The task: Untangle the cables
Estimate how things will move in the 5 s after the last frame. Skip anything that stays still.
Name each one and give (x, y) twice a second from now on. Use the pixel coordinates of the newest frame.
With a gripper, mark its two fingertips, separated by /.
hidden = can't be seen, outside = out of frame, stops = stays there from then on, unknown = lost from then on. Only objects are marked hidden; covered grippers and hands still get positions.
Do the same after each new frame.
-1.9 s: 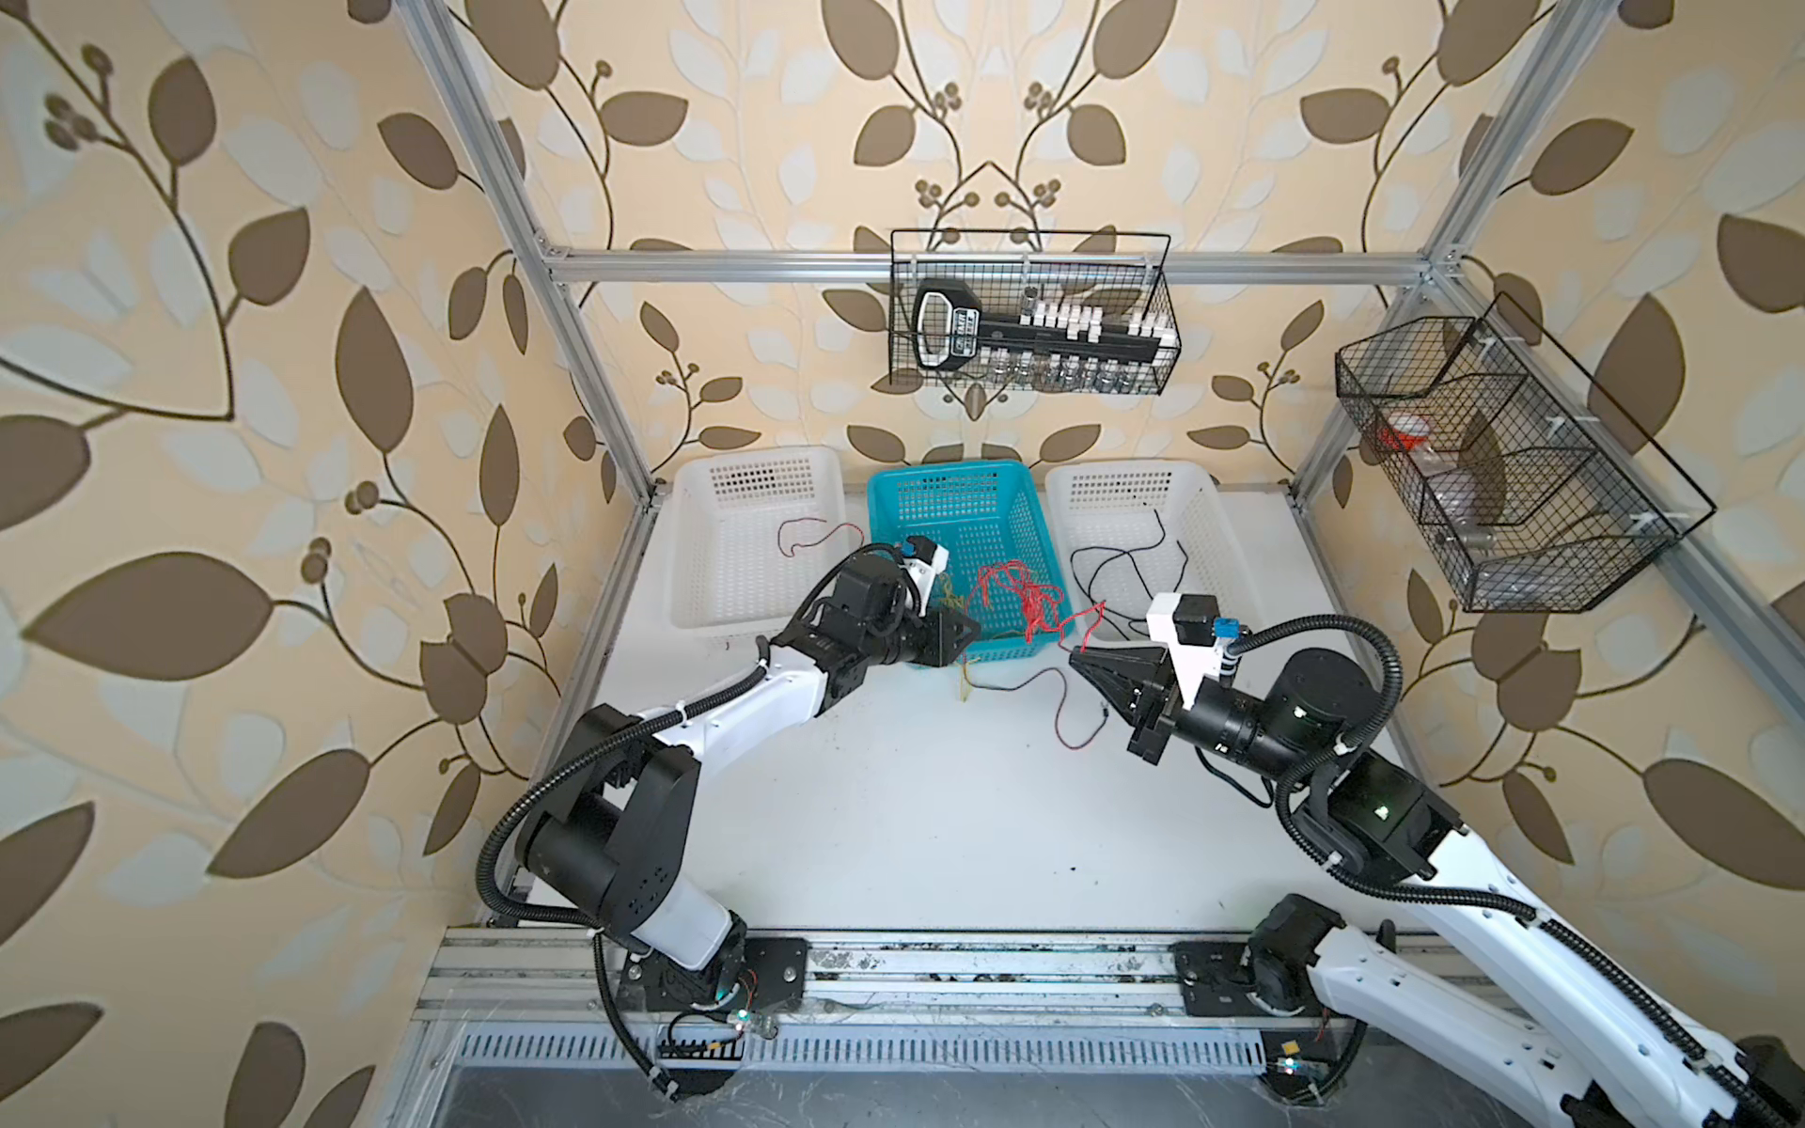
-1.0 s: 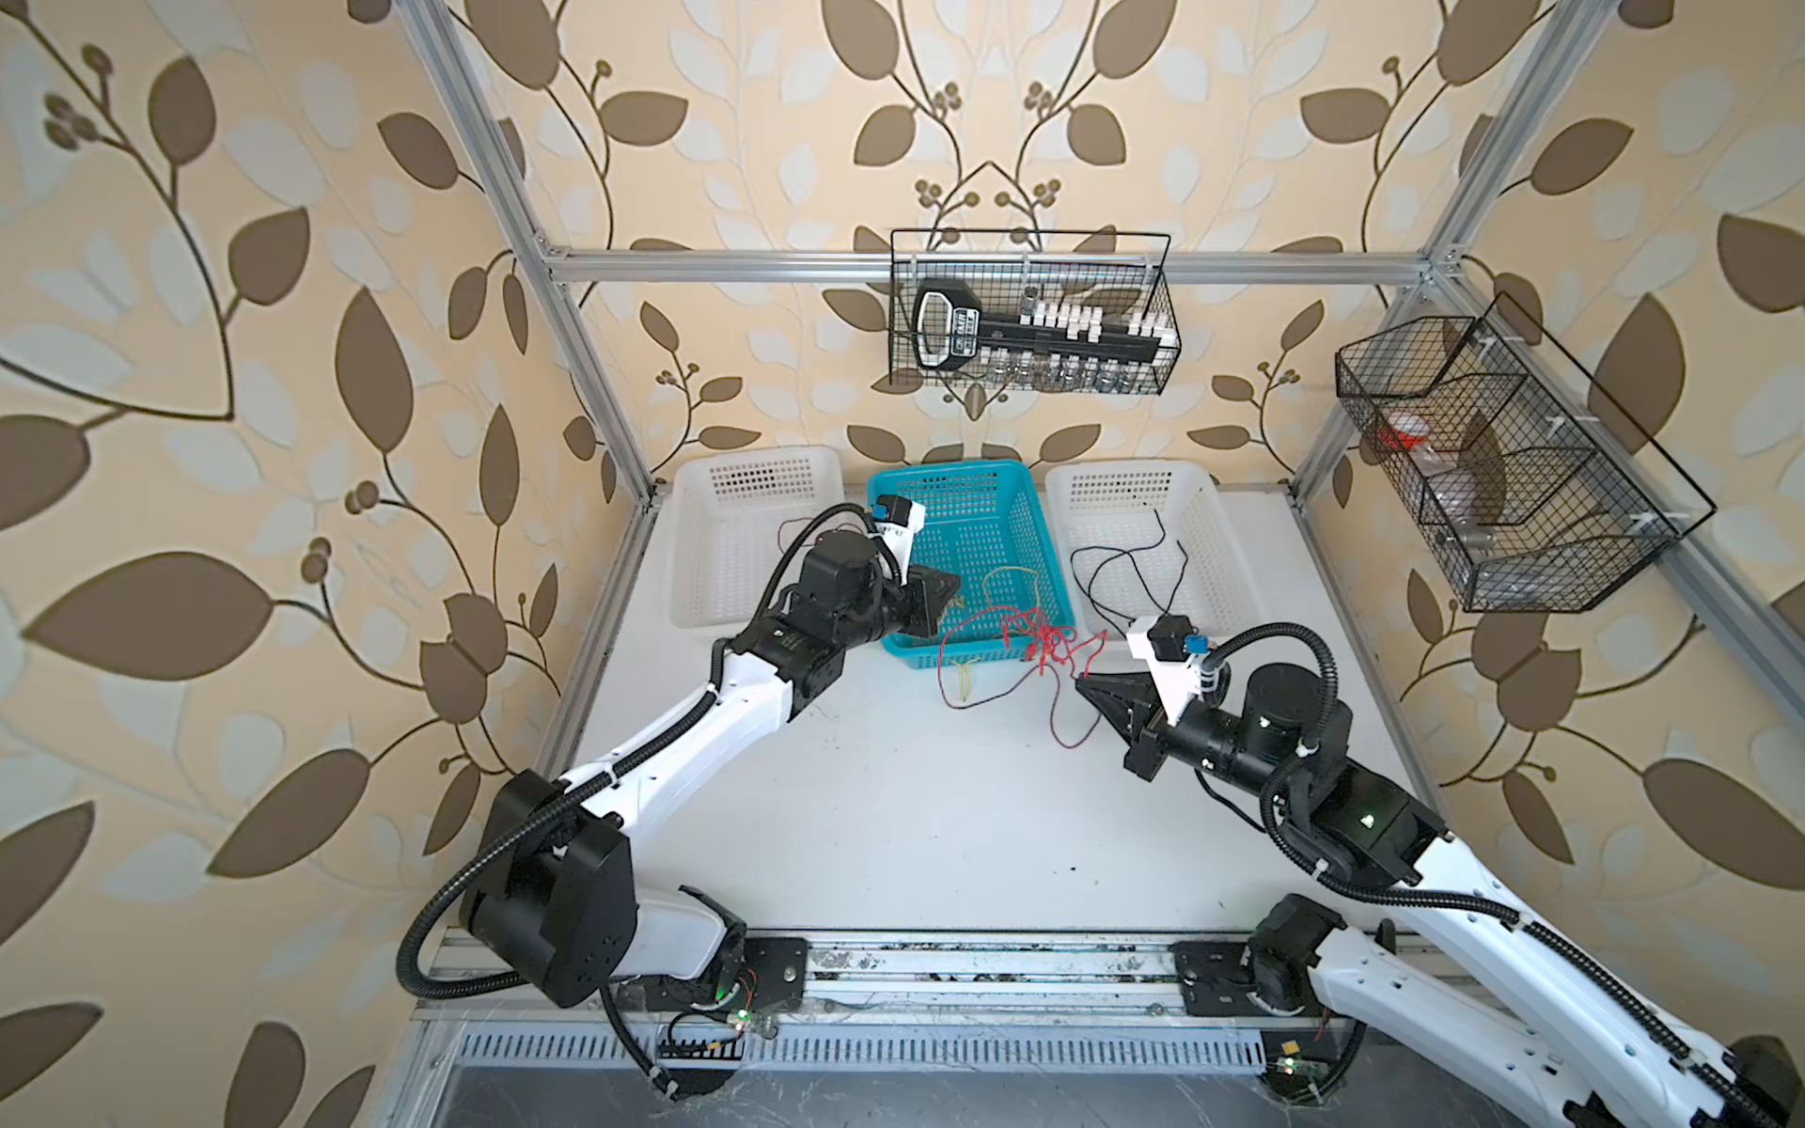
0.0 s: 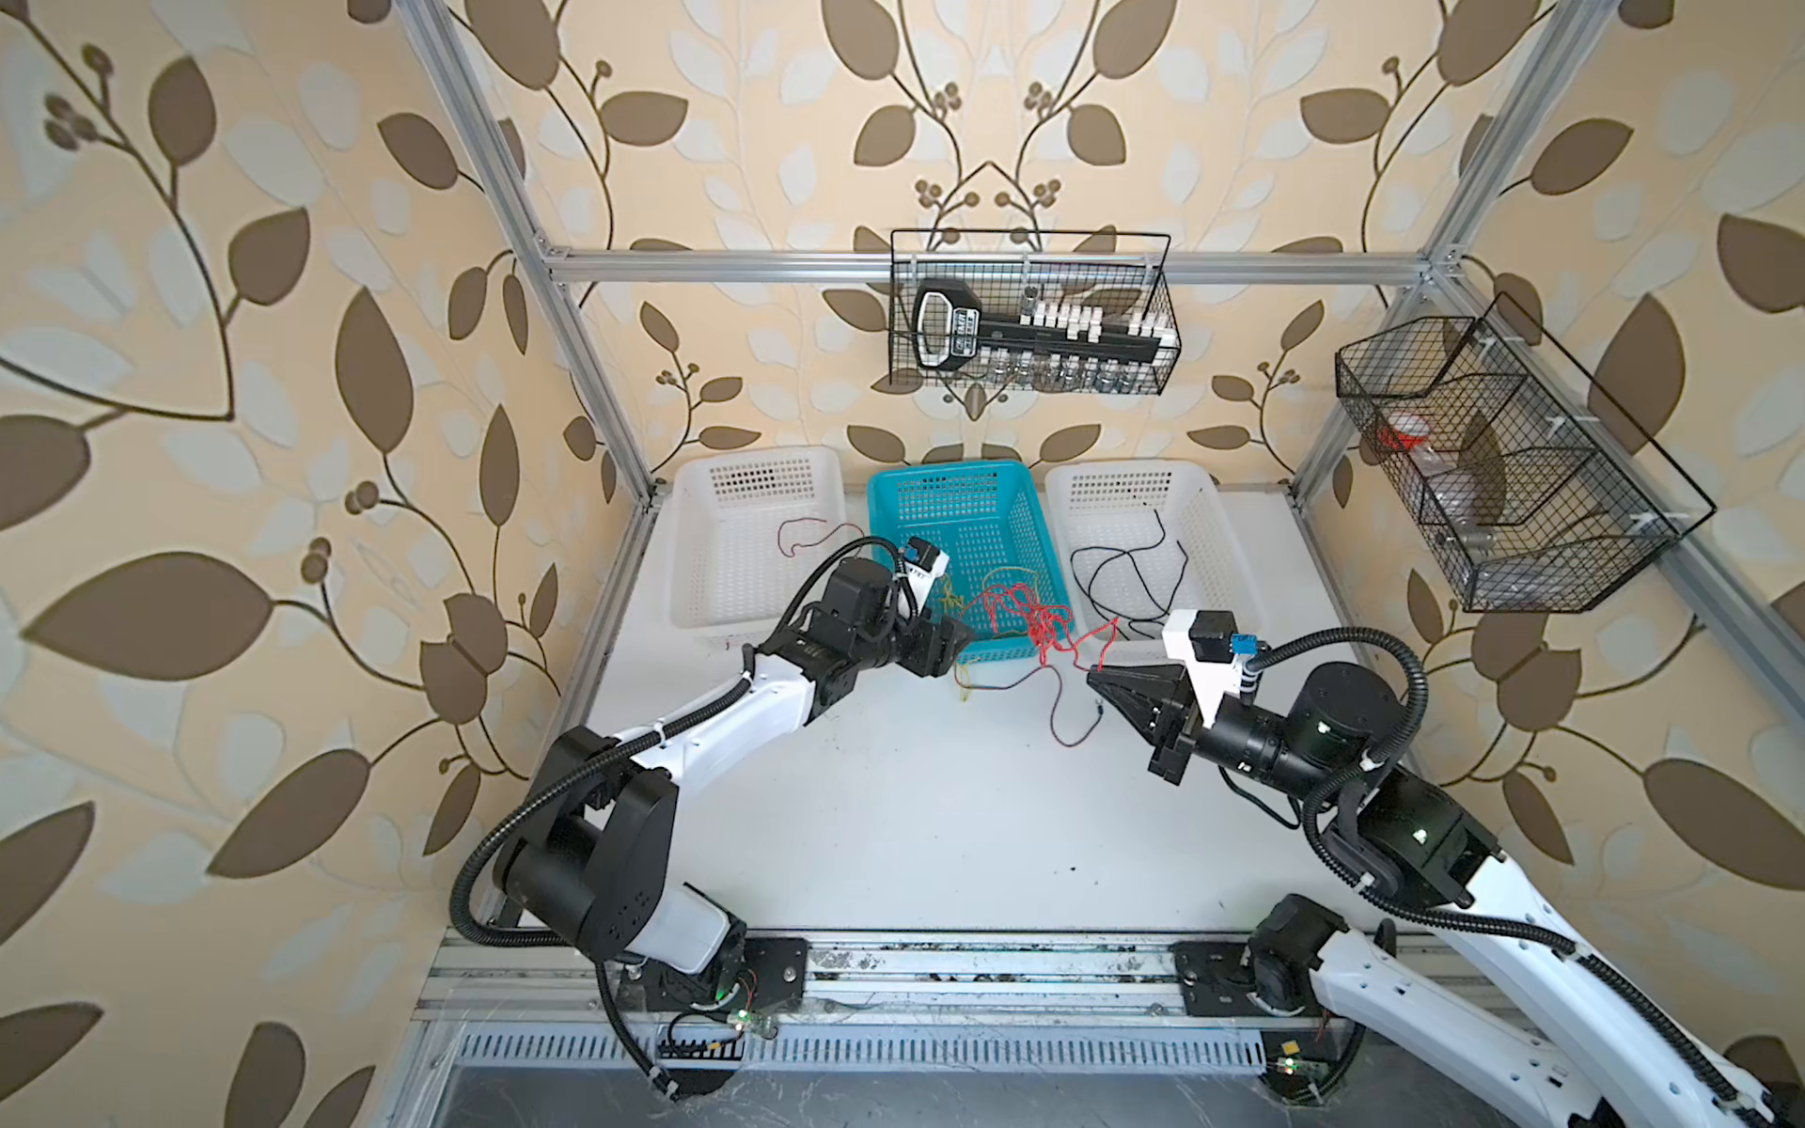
red cable with clip: (1035, 657) (1033, 655) (1007, 645) (952, 602) (883, 549) (799, 514) (739, 519) (756, 567) (768, 582) (759, 586) (748, 584)
kinked red cable: (1058, 629) (1058, 622) (1039, 650) (1044, 668) (1028, 664) (1010, 665) (988, 673) (981, 671) (978, 668) (974, 650) (969, 620)
robot's left gripper: (934, 614)/(973, 634) (966, 623)/(968, 624) (951, 596)/(954, 597) (909, 542)/(912, 543) (820, 476)/(823, 476) (728, 427)/(731, 427) (695, 459)/(699, 459) (722, 541)/(724, 540) (702, 571)/(766, 549) (745, 576)/(804, 547) (857, 586)/(911, 567)
robot's right gripper: (1089, 677)/(1089, 676) (1087, 672)/(1087, 671) (1069, 681)/(1070, 680) (1114, 689)/(1114, 688) (1098, 692)/(1099, 692) (1085, 689)/(1085, 688) (1065, 699)/(1066, 698) (1059, 693)/(1060, 692) (1057, 692)/(1058, 692) (1053, 678)/(1054, 678) (1053, 645)/(1054, 644)

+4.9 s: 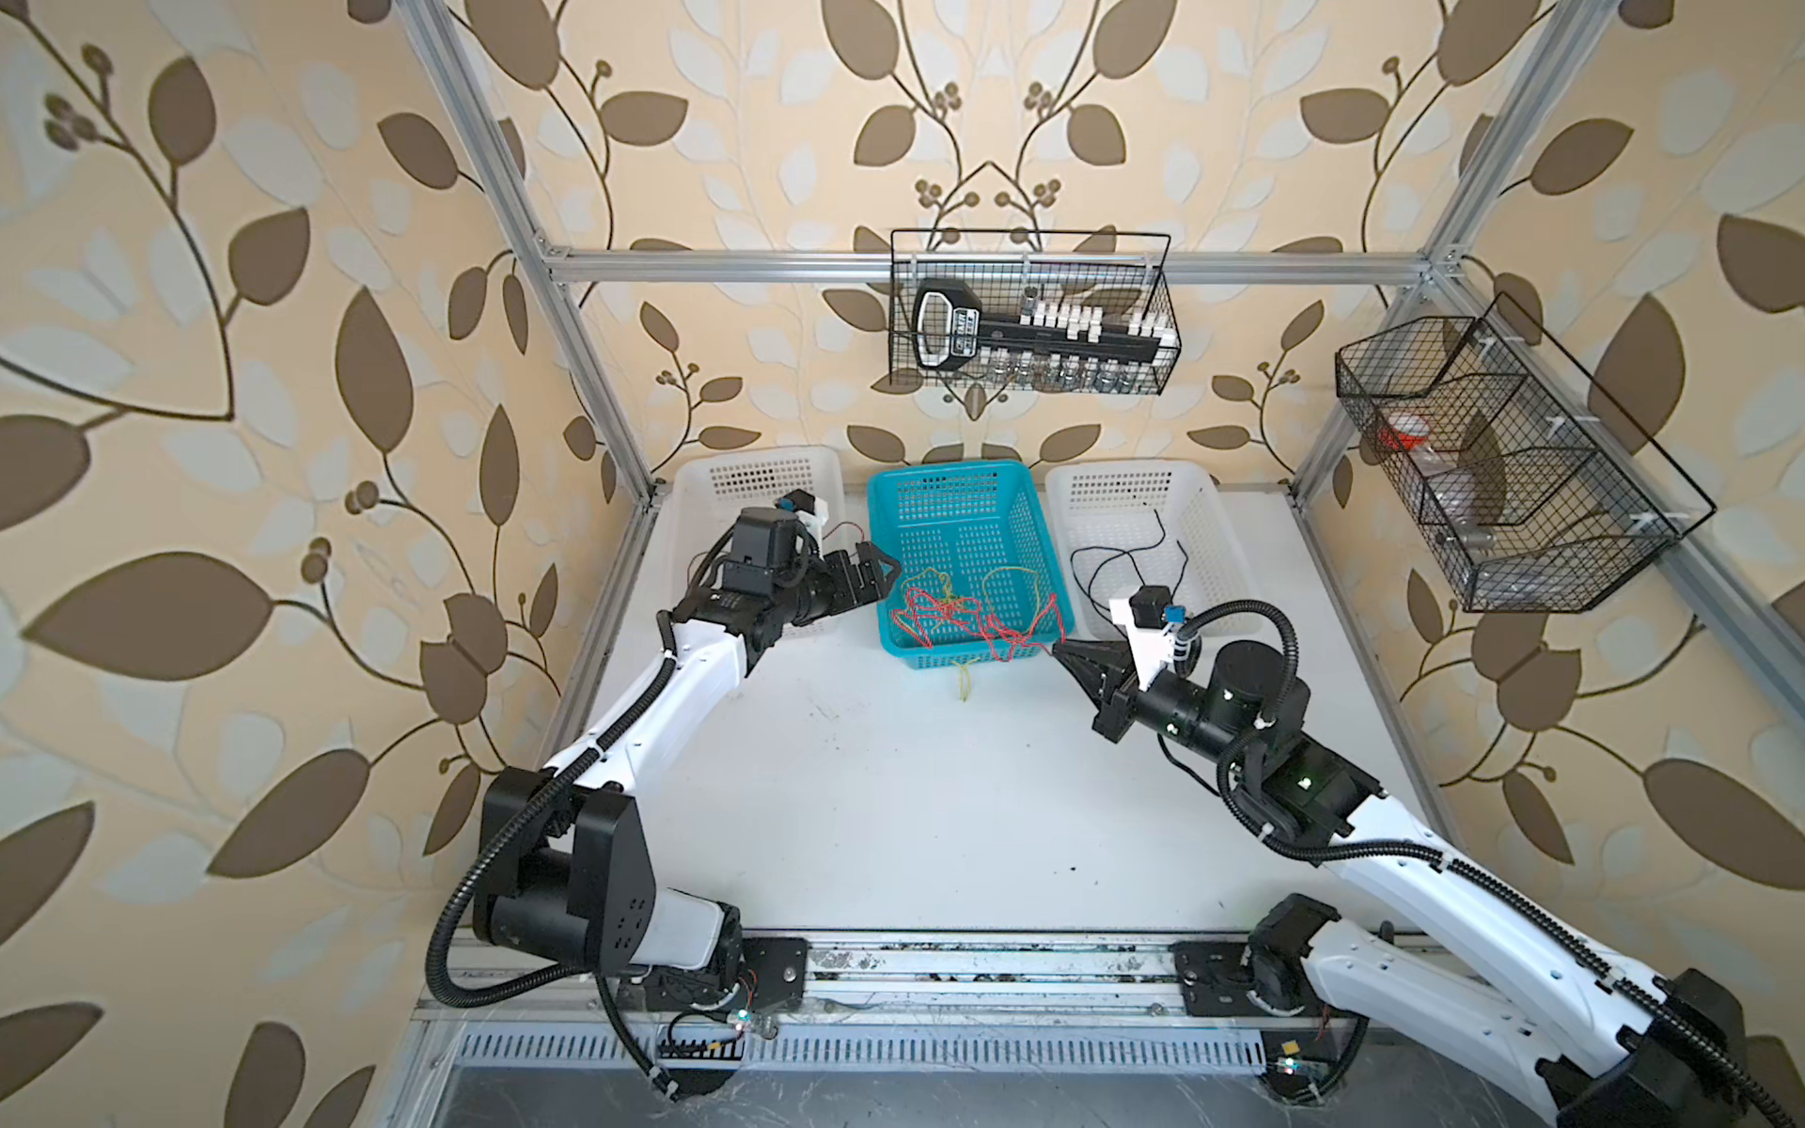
kinked red cable: (967, 620) (974, 620) (978, 624) (962, 626) (895, 598) (829, 570) (788, 584) stops
robot's left gripper: (840, 586)/(896, 566) (895, 585)/(942, 567) (948, 596)/(963, 590) (957, 598)/(959, 597) (934, 591)/(937, 590) (784, 530)/(787, 528) (719, 567)/(722, 565) (711, 586)/(737, 570) (685, 592)/(747, 556) (699, 655)/(770, 630) (693, 651)/(765, 633)
robot's right gripper: (1054, 648)/(1055, 648) (1051, 648)/(1051, 647) (1048, 645)/(1049, 644) (1045, 649)/(1046, 649) (1039, 657)/(1064, 637) (1068, 659)/(1101, 640) (1063, 679)/(1095, 660) (1065, 679)/(1097, 660) (1099, 664)/(1135, 651) (1228, 647)/(1292, 662) (1202, 664)/(1275, 677)

